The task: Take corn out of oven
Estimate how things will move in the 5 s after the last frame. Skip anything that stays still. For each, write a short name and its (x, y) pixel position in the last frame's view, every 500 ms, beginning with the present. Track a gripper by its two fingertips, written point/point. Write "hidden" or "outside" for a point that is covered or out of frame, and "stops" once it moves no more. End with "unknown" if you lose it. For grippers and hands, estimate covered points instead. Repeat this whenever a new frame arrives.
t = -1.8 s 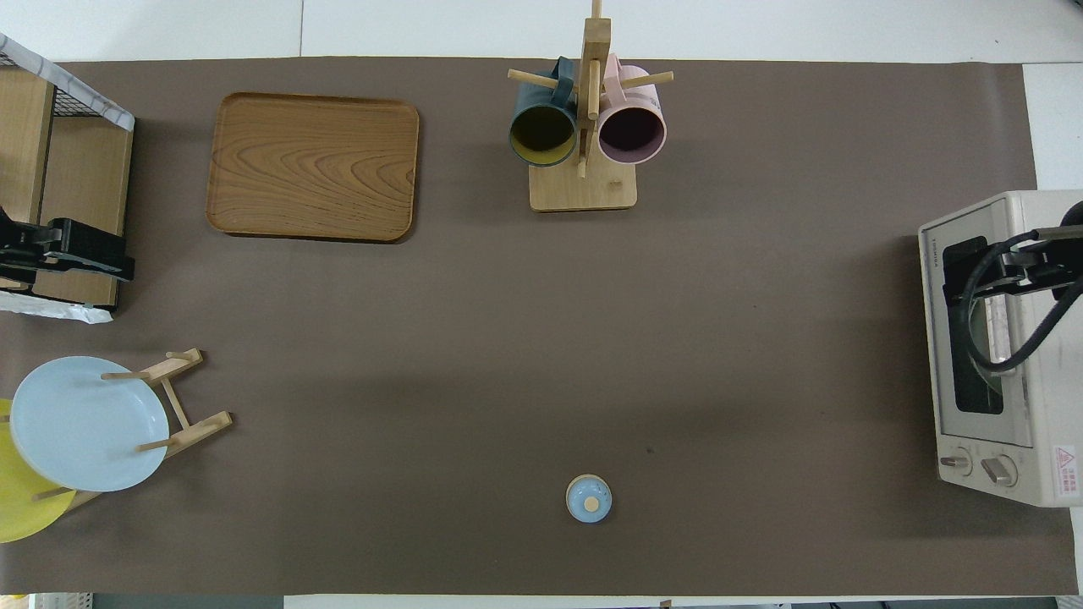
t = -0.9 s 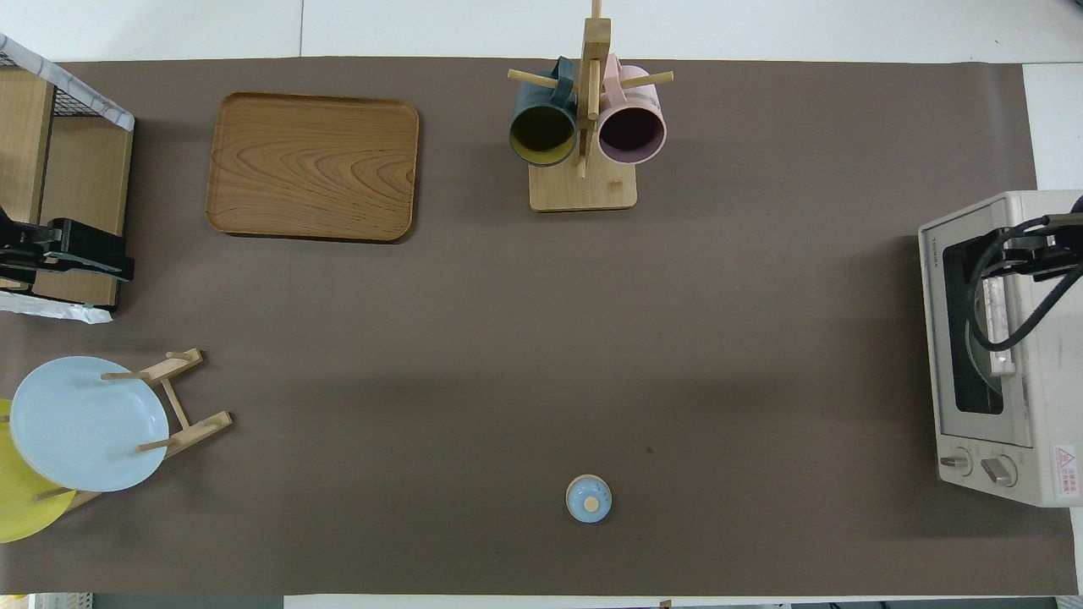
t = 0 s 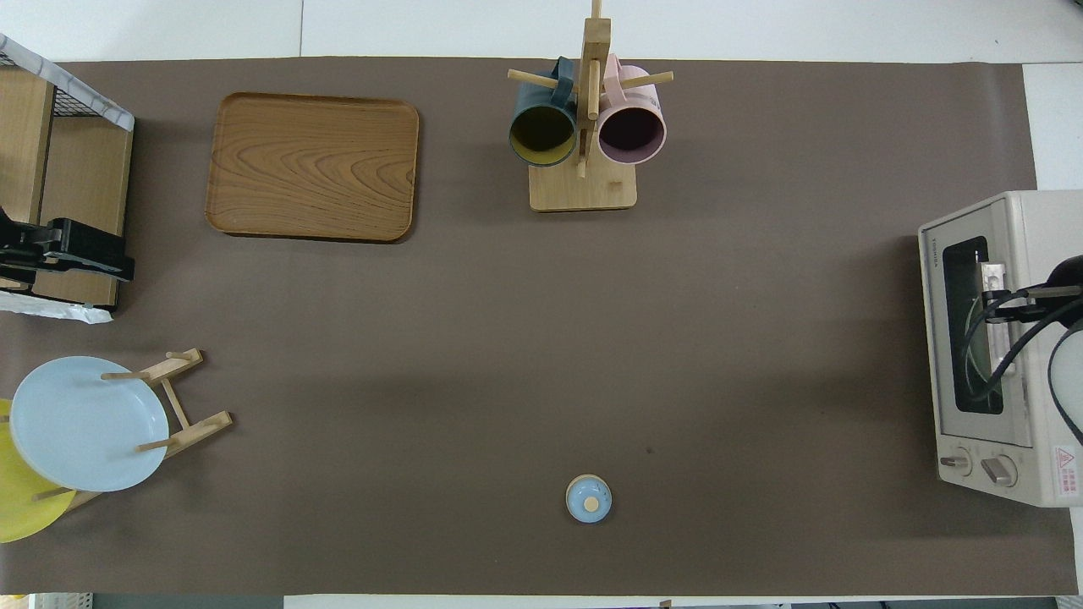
toaster oven door: (976, 323) (976, 323) (971, 323) (922, 324) (884, 330) stops
robot's right gripper: (992, 315)/(992, 315) (999, 315)/(998, 315) (978, 315)/(977, 315) (887, 319)/(887, 319) (820, 321)/(819, 322) (808, 317)/(807, 317) (764, 307)/(764, 307) (871, 325)/(848, 321) (927, 342)/(895, 336) (911, 353)/(882, 348) (900, 352)/(897, 352)

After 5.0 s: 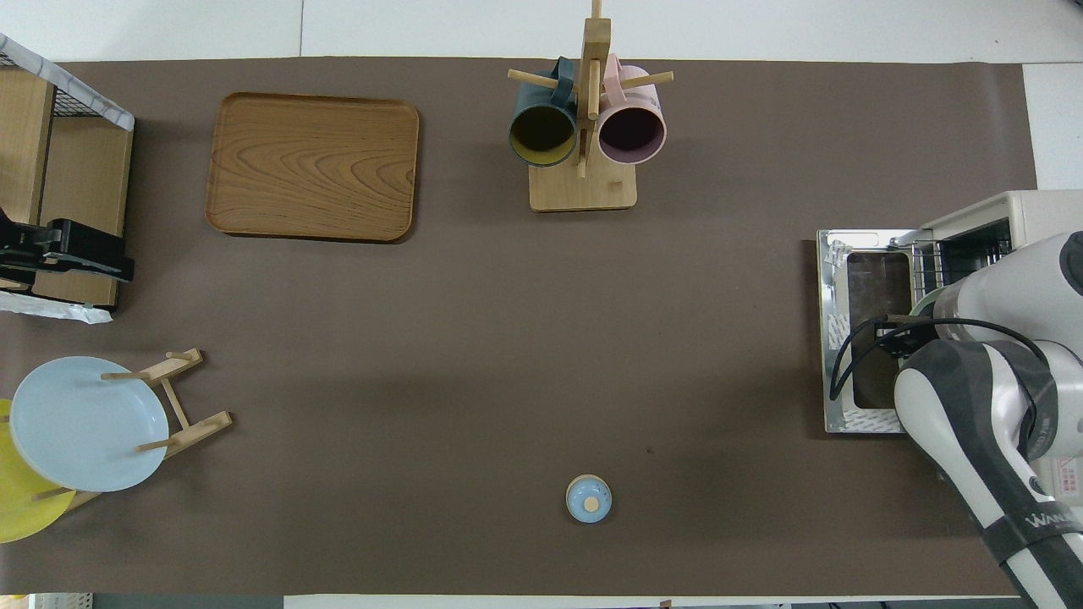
toaster oven door: (878, 332) (878, 332) (878, 332) (878, 332) (878, 332) (878, 332) (878, 332) (878, 332) (878, 332) (878, 332) (903, 329)
light green plate: (963, 343) hidden (657, 333) (571, 349) (552, 352) stops
yellow corn cob: hidden hidden (665, 330) (580, 348) (561, 352) (557, 352) (553, 352) (552, 352) (552, 352) (552, 352) (525, 329)
robot's left gripper: (117, 270)/(22, 275) (115, 270)/(20, 275) (115, 269)/(20, 274) (114, 263)/(19, 268) (115, 258)/(20, 264) (125, 253)/(31, 257) (304, 276)/(225, 265) (495, 316)/(433, 291) (552, 346)/(501, 315) (575, 357)/(525, 325) (572, 355)/(527, 327)
robot's right gripper: (900, 352)/(897, 351) (807, 323)/(805, 323) (601, 328)/(599, 328) (509, 346)/(507, 346) (498, 336)/(480, 330) (568, 302)/(544, 297) (733, 319)/(733, 319) (816, 328)/(816, 328) (811, 331)/(811, 331) (811, 333)/(811, 333) (853, 330)/(853, 330)

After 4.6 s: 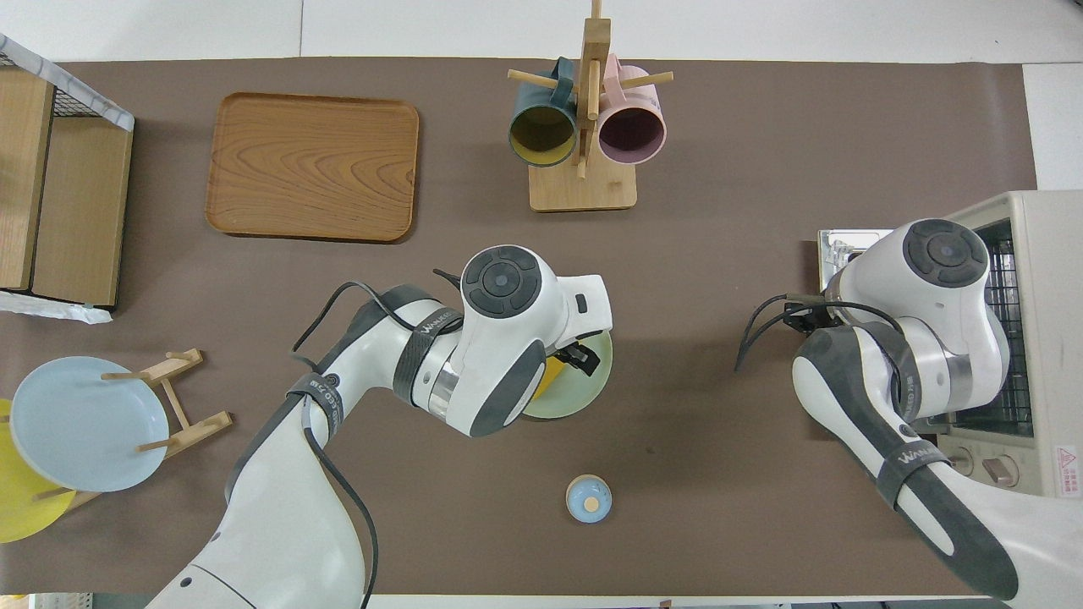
toaster oven door: (878, 332) (913, 329) (948, 326) (976, 323) stops
yellow corn cob: (552, 352) (515, 320) (479, 287) (427, 247) (327, 185) (295, 161) stops
robot's left gripper: (576, 356)/(526, 325) (566, 351)/(532, 331) (544, 325)/(511, 312) (446, 237)/(410, 233) (336, 169)/(301, 173) (306, 149)/(272, 153) (309, 149)/(275, 152) (313, 142)/(255, 146) (223, 135)/(154, 145) (85, 214)/outside (30, 312)/outside
robot's right gripper: (813, 333)/(812, 333) (902, 327)/(901, 327) (1017, 331)/(1016, 331) (1037, 303)/(1036, 303) (1012, 301)/(1004, 302) (1011, 292)/(952, 303) (1043, 286)/(948, 304) (1064, 288)/(966, 303) (1063, 281)/(966, 292) (1052, 279)/(956, 287) (1050, 278)/(955, 287)

